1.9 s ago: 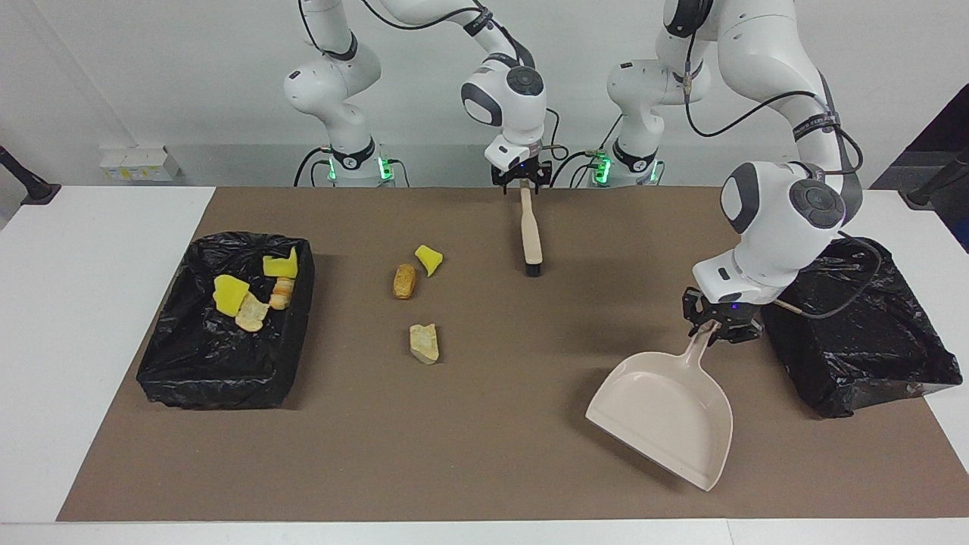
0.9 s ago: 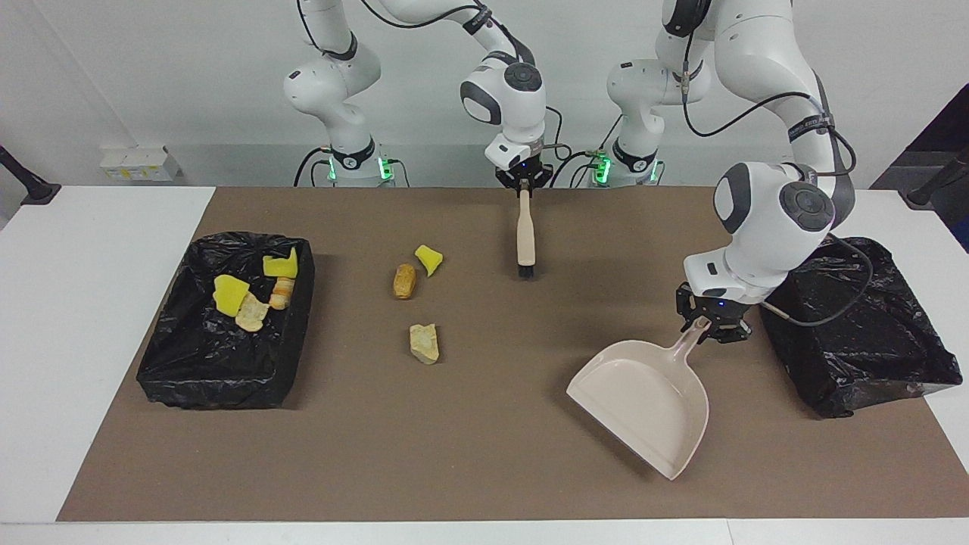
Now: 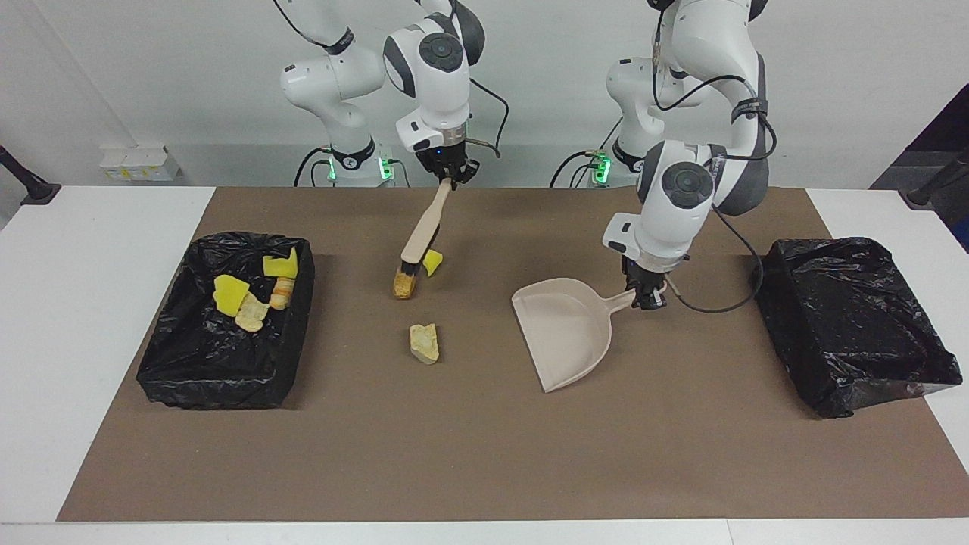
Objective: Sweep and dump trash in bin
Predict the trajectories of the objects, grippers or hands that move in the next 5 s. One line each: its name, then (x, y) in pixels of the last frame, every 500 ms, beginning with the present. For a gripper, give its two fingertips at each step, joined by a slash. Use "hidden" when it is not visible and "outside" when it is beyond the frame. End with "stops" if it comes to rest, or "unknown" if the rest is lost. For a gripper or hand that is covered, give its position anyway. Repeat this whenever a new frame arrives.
beige hand brush: (422, 229) (383, 235) (404, 226) (428, 243) (458, 261) (482, 257) (453, 258) (391, 286) (369, 302) (388, 303) (483, 285)
beige dustpan: (568, 329) (530, 292) (506, 276) (506, 276) (507, 278) (510, 281) (515, 287) (515, 296) (515, 315) stops
yellow sponge piece: (428, 259) (428, 259) (428, 259) (445, 272) (506, 271) (510, 262) (509, 264) (510, 272) (509, 289) (510, 290) (520, 298)
brown oval nugget: (404, 280) (404, 280) (404, 280) (412, 296) (416, 299) (416, 300) (416, 300) (416, 300) (416, 300) (424, 298) (498, 281)
pale bread chunk: (424, 342) (424, 342) (424, 342) (424, 342) (424, 342) (424, 342) (424, 342) (424, 342) (424, 342) (431, 341) (498, 331)
robot's left gripper: (630, 293)/(636, 306) (590, 263)/(594, 274) (564, 245)/(568, 255) (563, 246)/(567, 256) (563, 249)/(568, 259) (566, 251)/(571, 261) (571, 254)/(576, 265) (573, 259)/(579, 269) (573, 276)/(579, 286) stops
robot's right gripper: (443, 185)/(453, 188) (401, 190)/(412, 194) (424, 185)/(433, 189) (448, 207)/(458, 210) (481, 218)/(491, 221) (498, 212)/(508, 214) (455, 204)/(466, 205) (376, 238)/(388, 237) (359, 257)/(371, 255) (422, 252)/(433, 250) (468, 243)/(479, 241)

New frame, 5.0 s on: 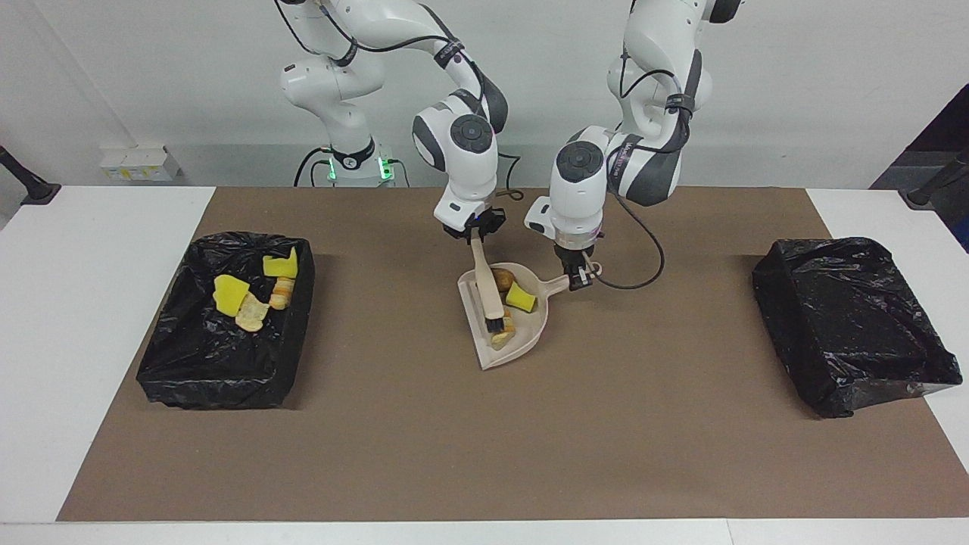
beige hand brush: (488, 285) (489, 283) (480, 255) (496, 236) (525, 229) stops
beige dustpan: (509, 310) (509, 310) (534, 316) (602, 321) (714, 311) (807, 279) (860, 280) (896, 287) (918, 271) (926, 257) (916, 264)
yellow sponge piece: (521, 298) (521, 300) (543, 310) (615, 315) (728, 306) (819, 275) (875, 272) (898, 282) (876, 291) (861, 293) (863, 294)
brown oval nugget: (501, 280) (504, 282) (525, 286) (593, 288) (701, 276) (785, 246) (840, 245) (843, 268) (819, 293) stops
pale bread chunk: (501, 330) (501, 330) (519, 332) (590, 336) (702, 324) (794, 291) (849, 292) (853, 313) (832, 334) stops
robot's left gripper: (568, 278)/(573, 289) (578, 288)/(583, 299) (616, 297)/(620, 310) (699, 294)/(705, 308) (794, 286)/(802, 300) (895, 248)/(905, 261) outside outside outside outside outside
robot's right gripper: (469, 243)/(480, 241) (473, 231)/(484, 229) (470, 212)/(482, 212) (499, 188)/(510, 188) (516, 195)/(526, 195) (512, 195)/(530, 195) (500, 202)/(536, 203) (446, 223)/(486, 225) (347, 205)/(393, 211) (290, 181)/(343, 189) (288, 185)/(342, 192)

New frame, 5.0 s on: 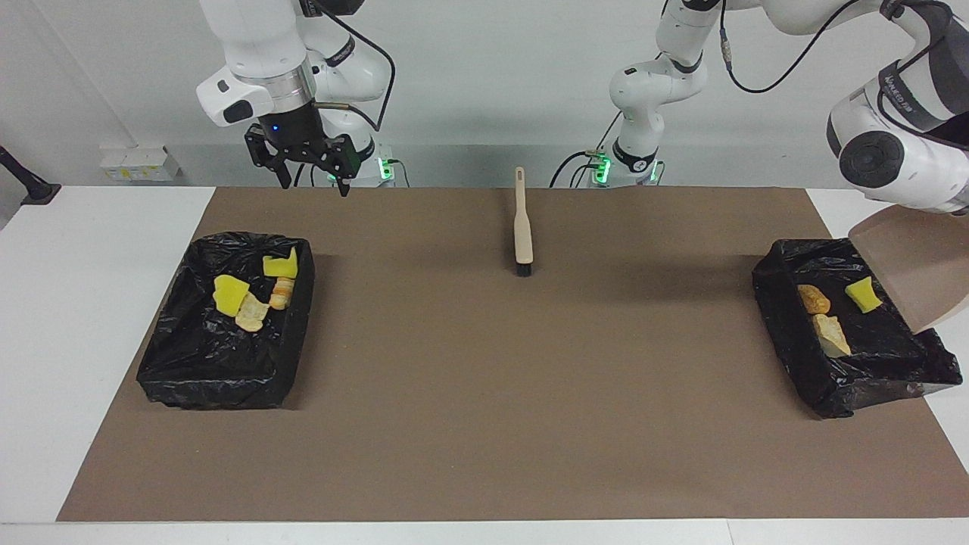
beige dustpan: (919, 263) (884, 266) (848, 269) (669, 334) (559, 369) (538, 371) stops
robot's left gripper: outside (966, 190)/outside (819, 228)/(835, 238) (692, 257)/(708, 263) (562, 297)/(576, 300) (520, 307)/(538, 307) (564, 306)/(608, 304) (690, 289)/(740, 291) (740, 230)/(793, 234) (728, 212)/(781, 217) (730, 209)/(783, 214)
robot's right gripper: (289, 185)/(343, 192) (285, 183)/(339, 190) (266, 185)/(319, 194) (257, 186)/(309, 196) stops

